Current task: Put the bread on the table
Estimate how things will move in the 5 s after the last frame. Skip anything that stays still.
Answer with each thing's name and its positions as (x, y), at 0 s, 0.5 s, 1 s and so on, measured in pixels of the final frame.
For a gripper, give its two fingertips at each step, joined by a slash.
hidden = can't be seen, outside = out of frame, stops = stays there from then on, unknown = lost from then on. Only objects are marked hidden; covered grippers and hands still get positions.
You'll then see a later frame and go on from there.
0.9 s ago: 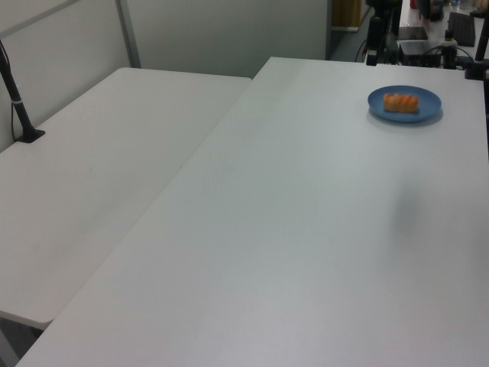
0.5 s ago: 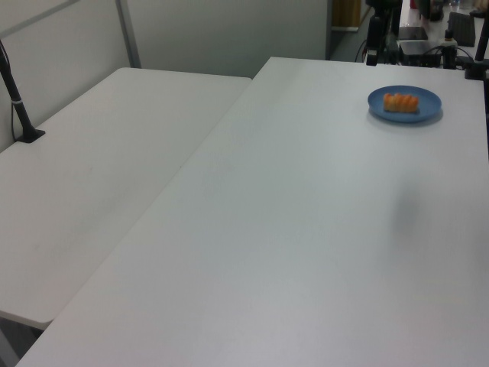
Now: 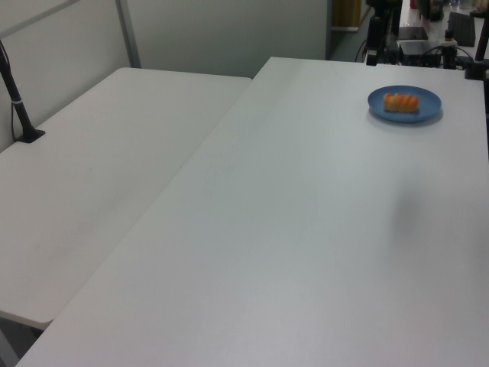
golden twisted bread: (401, 103) (401, 103) (401, 103) (401, 103) (401, 103) (401, 103) (401, 103) (401, 103) (401, 94) (408, 69) (414, 66)
gripper: (378, 52)/(371, 65) (377, 56)/(370, 68) (378, 56)/(371, 69) (384, 33)/(379, 46) (401, 40)/(396, 52) (403, 68)/(401, 80) (400, 87)/(398, 100) (401, 98)/(399, 108) (400, 92)/(400, 98) (408, 67)/(408, 71) (414, 65)/(415, 68)

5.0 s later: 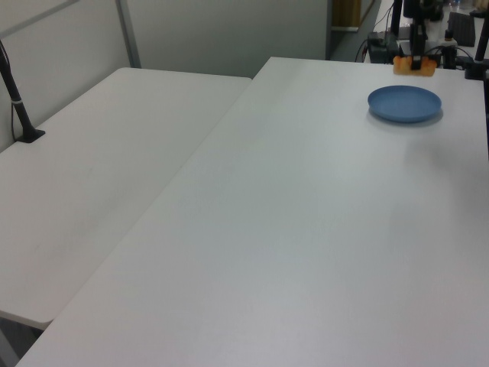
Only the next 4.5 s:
golden twisted bread: (414, 66) (411, 104) (415, 139) (406, 156) (400, 164) stops
gripper: (414, 66)/(415, 69) (411, 104)/(412, 108) (417, 138)/(419, 143) (404, 153)/(405, 160) (400, 160)/(400, 169) (398, 136)/(394, 152) (388, 79)/(377, 93) (384, 51)/(364, 62) (376, 56)/(360, 68) (363, 53)/(358, 65)

